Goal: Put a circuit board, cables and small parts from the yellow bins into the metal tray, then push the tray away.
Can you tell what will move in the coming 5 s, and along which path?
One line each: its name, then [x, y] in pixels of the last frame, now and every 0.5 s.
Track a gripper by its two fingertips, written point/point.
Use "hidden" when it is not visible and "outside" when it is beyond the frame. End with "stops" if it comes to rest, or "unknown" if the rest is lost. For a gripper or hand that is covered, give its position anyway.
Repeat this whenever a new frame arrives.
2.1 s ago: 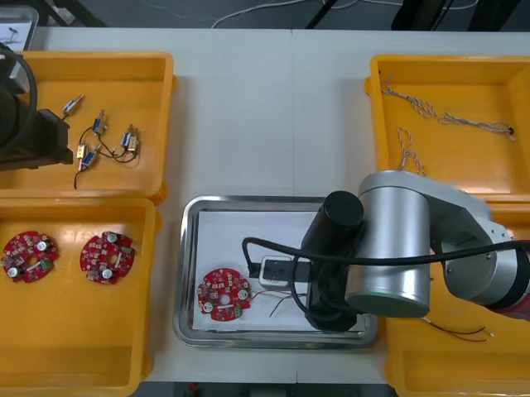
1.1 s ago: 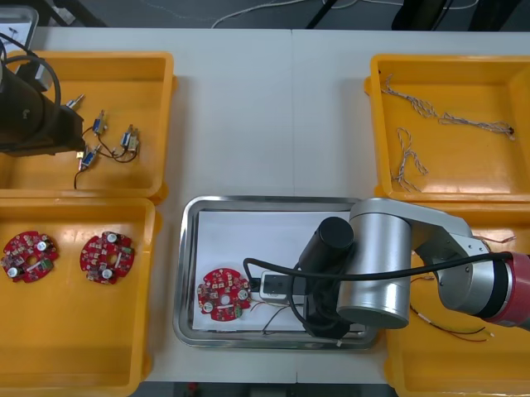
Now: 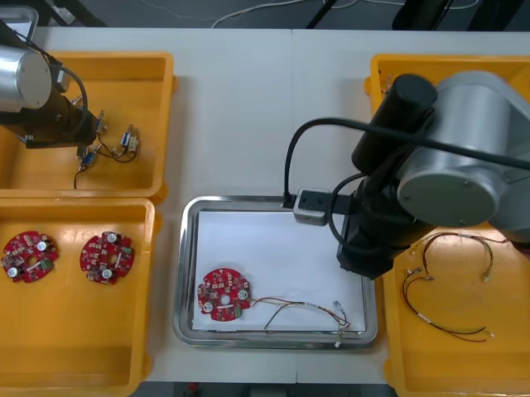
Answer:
grey twisted cable: hidden [408, 160] [408, 160] [408, 160] [408, 160] [408, 160] [408, 160] [408, 160] [415, 159] [422, 158] [441, 148]
robot's left gripper: [89, 140]/[67, 142] [89, 141]/[66, 143] [86, 145]/[64, 147] [90, 146]/[68, 148] [89, 147]/[70, 148] [90, 148]/[71, 149] [91, 150]/[72, 152] [93, 155]/[74, 157] [94, 157]/[75, 159] [92, 150]/[76, 153] [89, 150]/[75, 152]
robot's right gripper: [344, 268]/[350, 239] [385, 213]/[401, 192] [420, 197]/[448, 190] [448, 177]/[479, 179] [459, 159]/[488, 167] [442, 140]/[468, 148] [417, 142]/[441, 150] [401, 151]/[424, 159] [411, 155]/[414, 156] [419, 141]/[420, 141] [444, 126]/[444, 126]

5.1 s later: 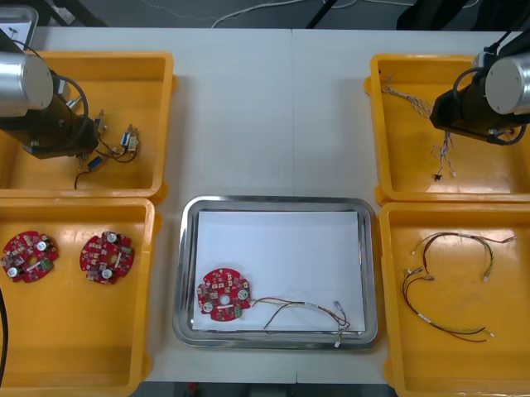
grey twisted cable: [445, 146] [441, 144] [438, 142] [438, 142] [438, 142] [438, 142] [438, 143] [439, 142] [446, 137] [453, 131] [460, 127]
brass solenoid with black lead: [83, 150] [80, 149] [77, 147] [77, 146] [78, 146] [77, 146] [74, 146] [73, 146] [82, 145] [91, 143] [113, 159]
blue solenoid with black lead: [98, 127] [88, 130] [85, 132] [95, 131] [107, 137] [113, 140] [113, 140] [113, 140] [113, 140] [113, 140] hidden
blue solenoid with black lead: [126, 141] [126, 141] [126, 140] [124, 145] [121, 158] [119, 165] [119, 165] [119, 165] [119, 165] [119, 165] hidden
robot's left gripper: [88, 150]/[75, 152] [84, 150]/[78, 151] [78, 148]/[72, 149] [91, 142]/[84, 143] [90, 149]/[83, 149] [78, 150]/[72, 151] [75, 145]/[69, 146] [75, 149]/[70, 149] [68, 150]/[62, 150] [73, 139]/[66, 139] [120, 158]/[113, 160]
robot's right gripper: [446, 126]/[447, 126] [435, 125]/[459, 130] [438, 134]/[464, 138] [432, 141]/[457, 145] [424, 145]/[448, 149] [422, 144]/[446, 148] [424, 146]/[445, 149] [434, 148]/[435, 148] [437, 141]/[438, 141] [448, 133]/[449, 132] [460, 131]/[460, 130]

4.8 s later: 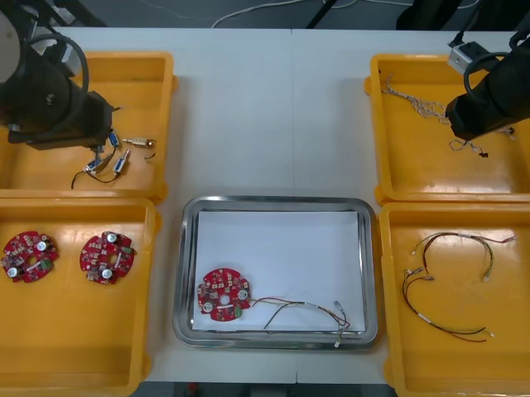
grey twisted cable: [457, 128] [461, 125] [453, 119] [448, 120] [449, 134] [449, 137] [449, 137] [449, 137] [449, 137] [449, 137] [444, 136]
brass solenoid with black lead: [97, 142] [127, 174] hidden hidden [204, 246] [203, 245] [204, 244] [208, 244] stops
robot's left gripper: [99, 140]/[92, 141] [141, 184]/[134, 185] [164, 218]/[157, 218] [192, 233]/[185, 233] [209, 246]/[202, 246] [206, 245]/[200, 245] [209, 244]/[203, 244] [214, 245]/[208, 245] [224, 244]/[202, 245] [228, 234]/[202, 235] [203, 181]/[173, 184]
robot's right gripper: [456, 132]/[456, 131] [463, 130]/[463, 130] [453, 120]/[454, 120] [449, 124]/[450, 123] [454, 142]/[454, 141] [453, 143]/[453, 143] [452, 143]/[453, 143] [452, 143]/[453, 143] [452, 143]/[453, 143] [452, 143]/[453, 143] [448, 142]/[449, 141]

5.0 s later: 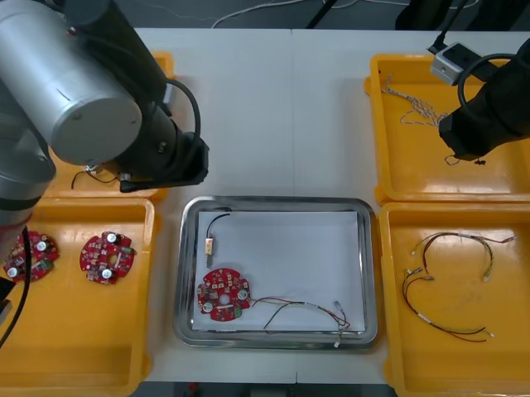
grey twisted cable: [444, 136] [400, 158] [358, 188] [318, 228] [317, 236] [316, 244] [316, 250] stops
robot's left gripper: [203, 181]/[173, 184] [137, 147]/[105, 149] [88, 129]/[56, 132] [75, 121]/[44, 125] [66, 124]/[37, 118] [66, 129]/[39, 122] [79, 138]/[57, 124] [94, 154]/[73, 141] [98, 158]/[78, 146] [104, 162]/[84, 149] [105, 165]/[86, 153]
robot's right gripper: [448, 142]/[449, 141] [411, 158]/[412, 158] [359, 193]/[360, 192] [322, 227]/[322, 226] [314, 238]/[314, 238] [309, 244]/[309, 244] [319, 251]/[320, 242] [319, 262]/[322, 236] [336, 238]/[341, 211] [347, 214]/[366, 194] [358, 196]/[385, 186]

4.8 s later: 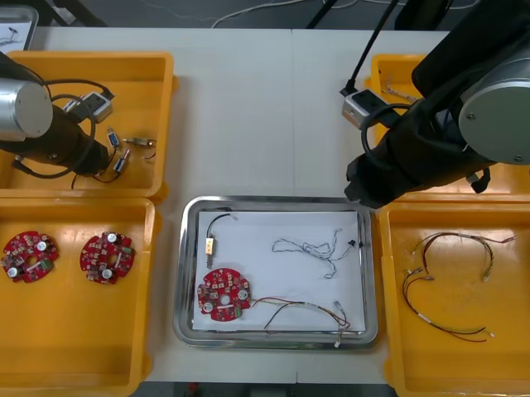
blue solenoid with black lead: [94, 165] [94, 165] [94, 165] [85, 161] [69, 151] [83, 148] [119, 153] [159, 174] [184, 199] [210, 224] [225, 239]
robot's left gripper: [105, 164]/[86, 151] [103, 169]/[86, 159] [98, 166]/[92, 162] [93, 170]/[87, 166] [78, 149]/[70, 146] [87, 152]/[79, 149] [122, 152]/[112, 152] [166, 178]/[156, 178] [191, 208]/[182, 208] [217, 222]/[207, 222] [231, 232]/[222, 231]
robot's right gripper: [348, 197]/[372, 183] [384, 200]/[413, 196] [425, 211]/[456, 211] [452, 229]/[485, 229] [475, 243]/[510, 246] [481, 239]/[515, 243] [483, 232]/[516, 235] stops

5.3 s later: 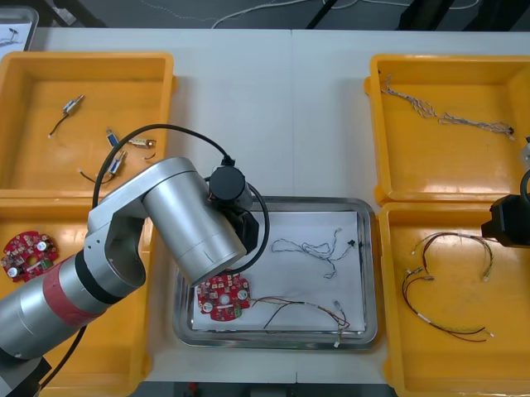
robot's left gripper: [233, 236]/[225, 235] [237, 243]/[229, 242] [243, 244]/[228, 242] [252, 240]/[228, 237] [252, 240]/[228, 238] [248, 240]/[225, 238] [241, 234]/[216, 232] [209, 204]/[181, 204] [171, 168]/[142, 169] [119, 147]/[88, 144] [68, 151]/[36, 151]
robot's right gripper: [485, 233]/[517, 236] [485, 233]/[517, 236] [485, 233]/[517, 236] [485, 233]/[518, 236] [485, 233]/[518, 236] [485, 233]/[518, 236] [485, 233]/[518, 236] [478, 236]/[510, 238] [434, 242]/[463, 236] [390, 249]/[413, 234] [344, 270]/[355, 245]

